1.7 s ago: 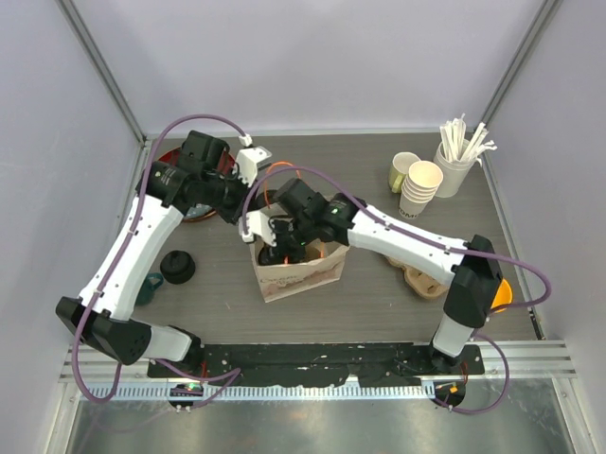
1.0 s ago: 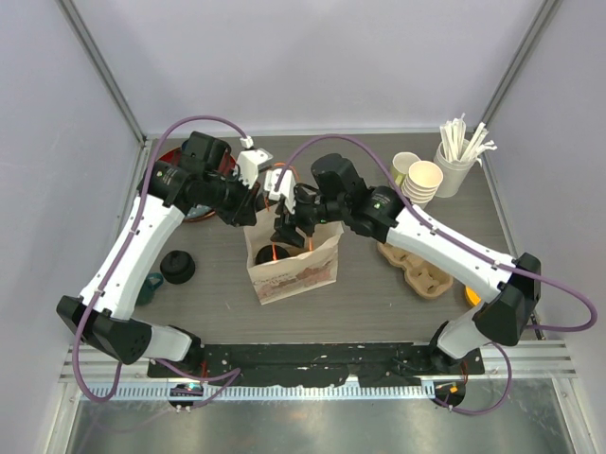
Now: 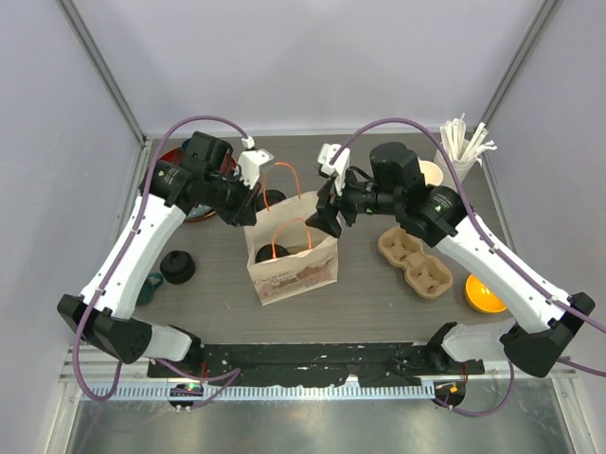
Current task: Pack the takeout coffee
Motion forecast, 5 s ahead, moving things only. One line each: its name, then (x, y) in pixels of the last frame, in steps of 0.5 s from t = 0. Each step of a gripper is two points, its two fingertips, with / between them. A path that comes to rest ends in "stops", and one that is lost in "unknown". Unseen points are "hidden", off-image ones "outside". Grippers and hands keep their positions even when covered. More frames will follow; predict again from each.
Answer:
white coffee cup with black lid: (272, 208) (272, 208) (272, 208) (272, 208) (272, 208) (272, 208) (272, 208) (283, 207) (309, 206) (333, 208) (344, 212)
robot's left gripper: (256, 222)/(256, 222) (256, 222)/(256, 222) (249, 204)/(261, 215) (213, 190)/(242, 210) (190, 193)/(211, 194) (225, 206)/(231, 204) (250, 222)/(254, 221) (267, 229)/(272, 228) (293, 223)/(297, 223) (316, 225)/(320, 226) (334, 229)/(337, 230)
robot's right gripper: (307, 221)/(317, 194) (318, 222)/(330, 195) (318, 222)/(330, 195) (307, 175)/(327, 149) (279, 144)/(303, 132) (265, 168)/(286, 157) (280, 174)/(301, 163) (307, 164)/(332, 154) (342, 170)/(369, 161) (362, 182)/(390, 175) (373, 185)/(401, 179)

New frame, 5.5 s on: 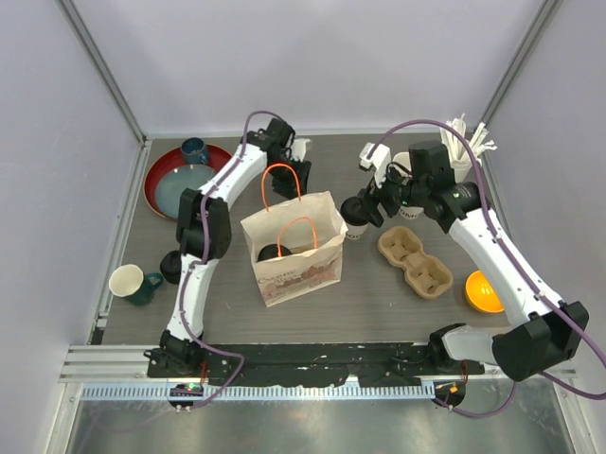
white coffee cup with black lid: (356, 218) (356, 218) (356, 218) (356, 218) (356, 218) (357, 217) (364, 200) (357, 175) (321, 180) (311, 219) (308, 241)
robot's left gripper: (296, 200)/(307, 202) (255, 180)/(270, 182) (227, 173)/(249, 179) (224, 179)/(245, 185) (227, 183)/(248, 190) (228, 183)/(249, 189) (226, 183)/(247, 192) (235, 196)/(256, 211) (248, 211)/(262, 222) (258, 215)/(258, 215) (259, 214)/(259, 214)
robot's right gripper: (356, 212)/(369, 189) (366, 222)/(365, 199) (357, 217)/(356, 202) (353, 220)/(353, 207) (355, 219)/(355, 210) (356, 218)/(356, 216) (360, 204)/(361, 203) (362, 160)/(364, 159) (326, 185)/(327, 183) (308, 220)/(309, 218) (307, 250)/(307, 248)

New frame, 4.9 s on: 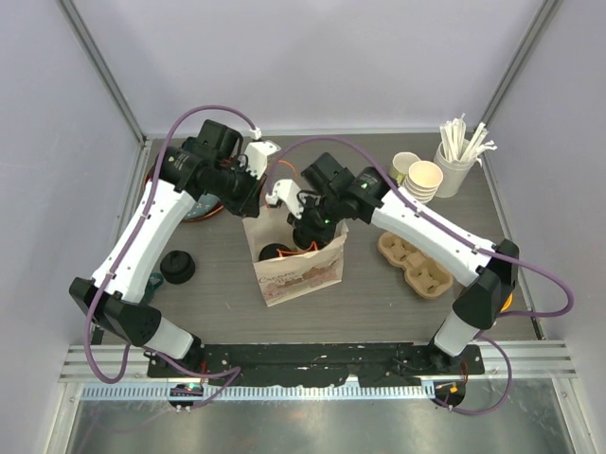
white coffee cup with black lid: (308, 240) (308, 249) (307, 254) (303, 252) (303, 252) (306, 257) stops
robot's left gripper: (259, 214)/(259, 214) (260, 212)/(260, 212) (260, 211)/(260, 211) (259, 210)/(259, 210) (258, 209)/(258, 209) (257, 209)/(257, 209) (257, 210)/(257, 210) (259, 211)/(259, 211) (259, 210)/(259, 210) (258, 210)/(258, 210) (251, 203)/(260, 210)
robot's right gripper: (306, 244)/(306, 242) (307, 259)/(307, 257) (306, 265)/(306, 263) (301, 263)/(301, 261) (298, 265)/(299, 253) (300, 269)/(304, 240) (297, 264)/(300, 231) (290, 259)/(295, 226) (284, 248)/(290, 213) (287, 227)/(301, 191) (351, 158)/(385, 143)

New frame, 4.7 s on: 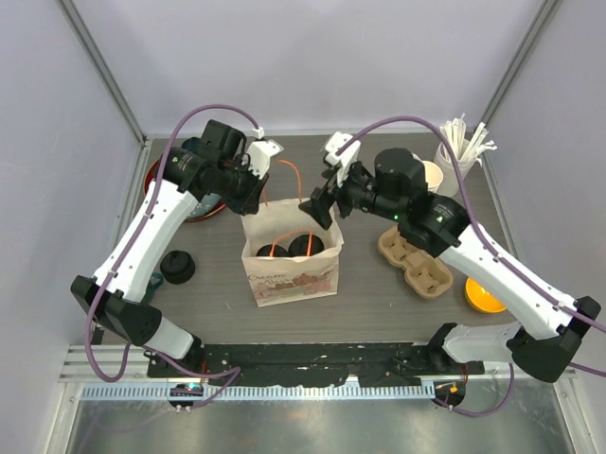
white wrapped straw: (454, 151) hidden hidden (454, 151) (454, 151) (454, 151) (454, 151) (456, 148) (447, 145) (362, 182) (306, 221)
robot's left gripper: (257, 209)/(258, 210) (245, 193)/(262, 207) (223, 175)/(252, 196) (191, 177)/(224, 193) (193, 178)/(225, 195) (195, 178)/(227, 196) (197, 179)/(228, 197) (197, 179)/(228, 197) (197, 179)/(228, 197) (192, 185)/(224, 202) (188, 188)/(221, 204)
robot's right gripper: (301, 204)/(322, 173) (383, 145)/(422, 138) (444, 146)/(465, 148) (450, 161)/(463, 163) (452, 161)/(460, 163) (452, 156)/(459, 157) (456, 158)/(460, 158) (461, 155)/(461, 155) (479, 121)/(480, 121) (378, 130)/(379, 130) (329, 200)/(329, 200)

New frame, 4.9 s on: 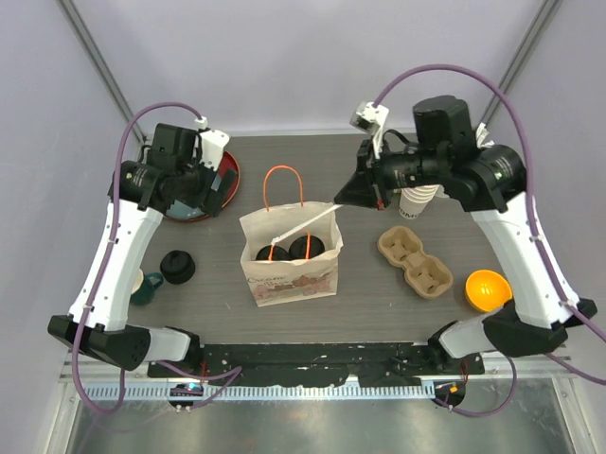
white wrapped straw: (310, 221) (283, 221) (277, 232) (289, 239) stops
white wrapped straw: (467, 157) (467, 157) (467, 157) (467, 157) (467, 157) (467, 157) (467, 157) (466, 157) (466, 153) (456, 145) (385, 159)
robot's right gripper: (336, 199)/(336, 198) (292, 198)/(292, 197) (278, 212)/(279, 211) (270, 206)/(288, 179) (447, 127)/(481, 127) (464, 168)/(475, 171) (467, 159)/(472, 161) (464, 157)/(471, 159) (466, 155)/(466, 155) (470, 134)/(471, 134) (443, 98)/(443, 98)

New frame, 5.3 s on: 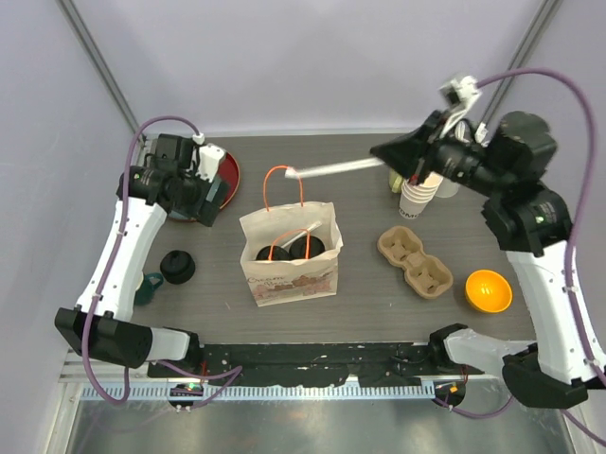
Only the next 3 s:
white wrapped straw: (336, 168) (302, 215) (290, 232) stops
robot's left gripper: (182, 203)/(213, 218) (178, 205)/(210, 219) (178, 206)/(210, 219) (177, 208)/(209, 220) (182, 219)/(214, 223) (186, 228)/(218, 227) (184, 226)/(216, 223)
robot's right gripper: (371, 147)/(371, 147) (311, 199)/(311, 199) (288, 196)/(310, 177) (382, 166)/(413, 162) (378, 207)/(406, 201) (382, 221)/(410, 215) (389, 224)/(418, 220)

